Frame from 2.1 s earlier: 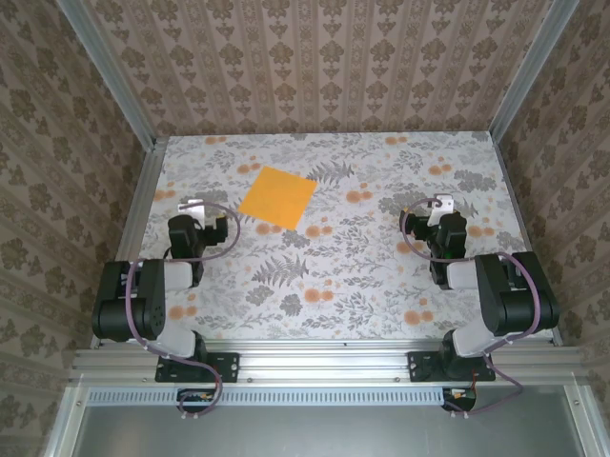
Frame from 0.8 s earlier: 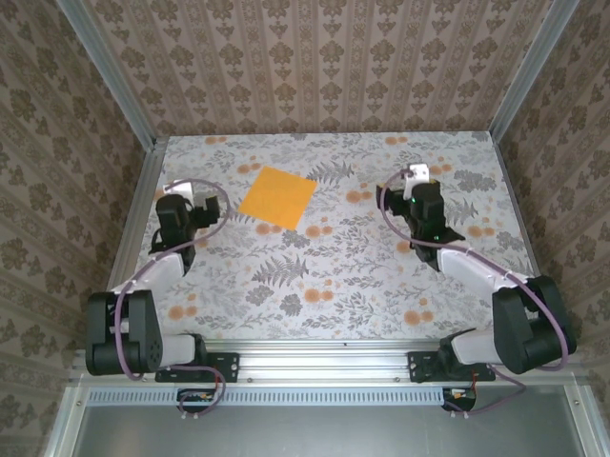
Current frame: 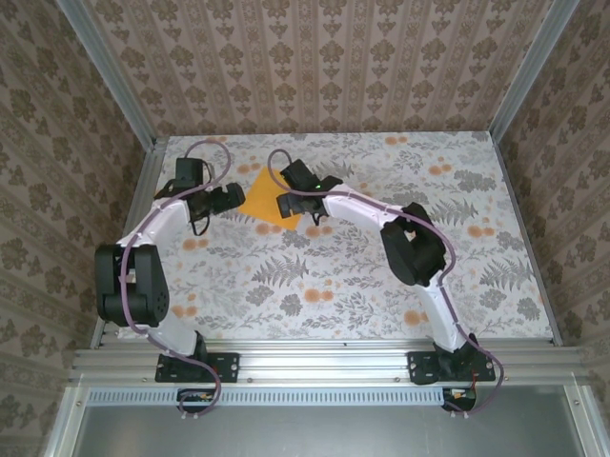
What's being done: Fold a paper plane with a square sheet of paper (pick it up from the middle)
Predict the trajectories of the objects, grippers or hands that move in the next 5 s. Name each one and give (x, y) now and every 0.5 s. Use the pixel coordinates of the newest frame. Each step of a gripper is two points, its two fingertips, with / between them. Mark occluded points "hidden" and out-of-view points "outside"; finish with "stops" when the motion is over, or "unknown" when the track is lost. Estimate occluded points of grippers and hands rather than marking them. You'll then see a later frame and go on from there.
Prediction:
orange paper sheet: (277, 197) (290, 205) (318, 224) (328, 232) (330, 234) (334, 239) (338, 243) (340, 246) stops
robot's left gripper: (210, 208)/(238, 198) (217, 210)/(243, 200) (232, 213)/(256, 205) (282, 226)/(293, 222) (289, 232)/(297, 229) (279, 228)/(288, 223) (275, 230)/(285, 225) (264, 235)/(277, 227) stops
robot's right gripper: (288, 205)/(319, 197) (293, 220)/(322, 209) (346, 259)/(374, 244) (331, 223)/(355, 227) (320, 239)/(333, 243) (345, 251)/(361, 250) (333, 235)/(366, 236) (326, 237)/(358, 239) (327, 239)/(354, 242) (330, 240)/(350, 241) (330, 243)/(360, 243)

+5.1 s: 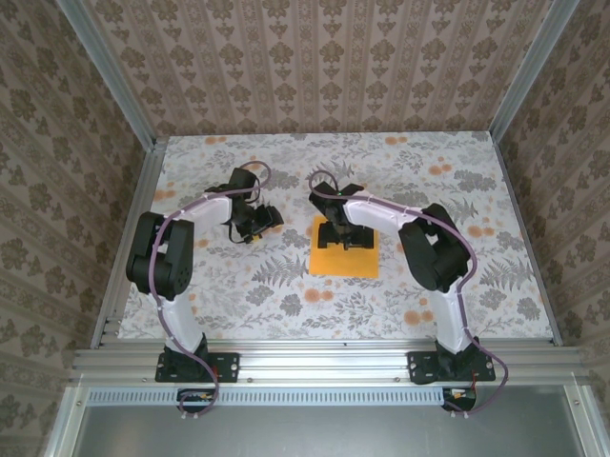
orange paper sheet: (344, 247) (344, 247) (329, 241) (315, 235) (314, 237) (322, 242) stops
robot's left gripper: (260, 236)/(278, 226) (260, 238)/(277, 228) (260, 239)/(277, 228) (261, 238)/(279, 227) (268, 232)/(283, 220) (292, 233)/(301, 227) (313, 237)/(317, 235) (315, 243)/(317, 243) (316, 242)/(318, 242) (317, 241)/(319, 241) (318, 237)/(320, 236)
robot's right gripper: (331, 246)/(362, 246) (330, 257)/(361, 259) (332, 257)/(353, 259) (322, 252)/(330, 253) (316, 245)/(322, 247) (327, 254)/(333, 257) (327, 254)/(333, 257) (325, 251)/(335, 257) (330, 240)/(344, 244) (332, 243)/(343, 245) (329, 238)/(344, 240)

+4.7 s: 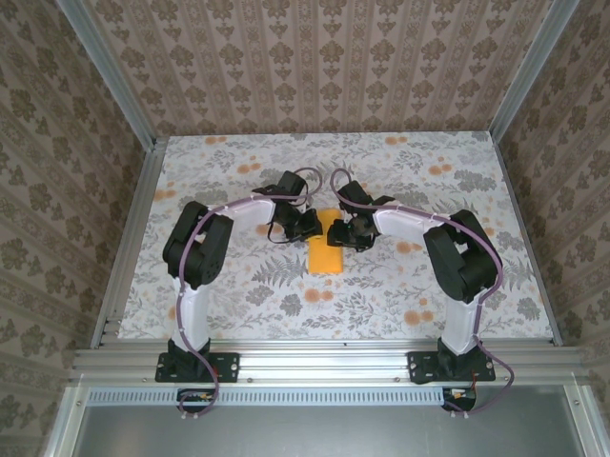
robot's left gripper: (318, 237)/(320, 236) (318, 237)/(320, 236) (303, 226)/(311, 222) (295, 227)/(304, 223) (293, 236)/(301, 233) (294, 235)/(302, 231) (296, 235)/(304, 231) (300, 235)/(307, 232) (307, 237)/(314, 234) stops

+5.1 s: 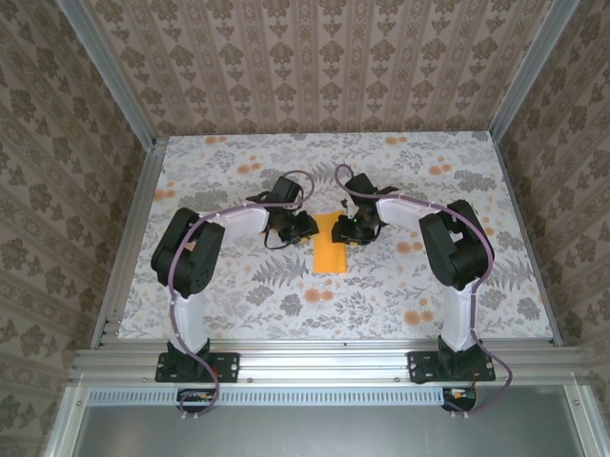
robot's right gripper: (337, 243)/(348, 244) (337, 243)/(348, 244) (337, 243)/(348, 245) (335, 240)/(347, 242) (331, 229)/(339, 231) (332, 243)/(337, 245) (331, 244)/(336, 247) (330, 255)/(335, 258) (328, 258)/(332, 261) (330, 267)/(335, 270) (332, 271)/(337, 274)

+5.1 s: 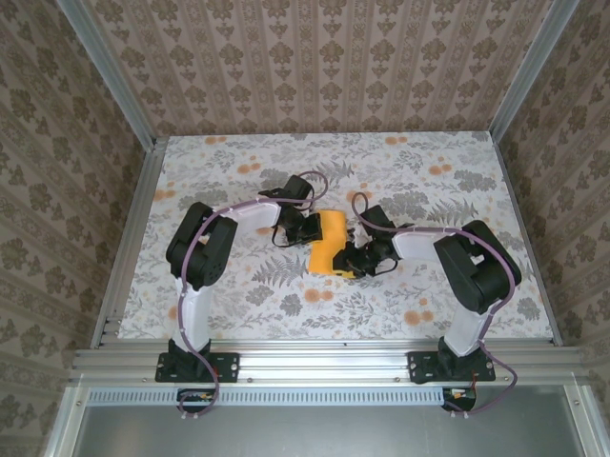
orange paper sheet: (328, 242) (328, 242) (329, 242) (330, 243) (327, 245) (321, 246) (313, 250) stops
robot's left gripper: (318, 242)/(318, 242) (318, 242)/(318, 242) (317, 241)/(317, 241) (317, 241)/(317, 241) (317, 241)/(317, 241) (308, 245)/(309, 245) (317, 218)/(320, 216) (321, 225)/(322, 225) stops
robot's right gripper: (333, 270)/(338, 273) (330, 232)/(333, 234) (335, 232)/(338, 234) (338, 218)/(341, 220) (342, 212)/(346, 214) (333, 248)/(336, 250) (326, 252)/(328, 253) (326, 252)/(327, 252) (325, 250)/(327, 250) (319, 235)/(320, 237) (326, 253)/(328, 254)

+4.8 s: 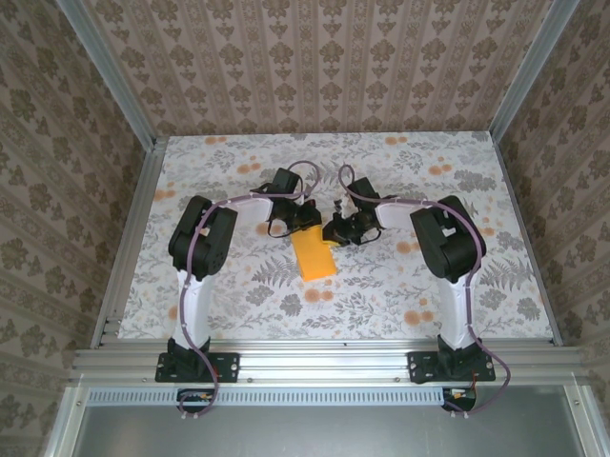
robot's left gripper: (319, 224)/(319, 224) (319, 224)/(319, 224) (319, 224)/(319, 224) (319, 224)/(320, 224) (319, 223)/(320, 223) (314, 216)/(315, 216) (286, 201)/(292, 199) (257, 219)/(275, 211) (258, 249)/(278, 238) (286, 266)/(301, 257) (288, 266)/(302, 257)
robot's right gripper: (322, 242)/(324, 243) (332, 266)/(334, 267) (330, 254)/(333, 255) (323, 256)/(326, 257) (327, 262)/(330, 263) (330, 267)/(333, 268) (331, 270)/(336, 272) (310, 240)/(322, 238) (312, 241)/(326, 240) (317, 232)/(331, 237) (316, 219)/(329, 222)

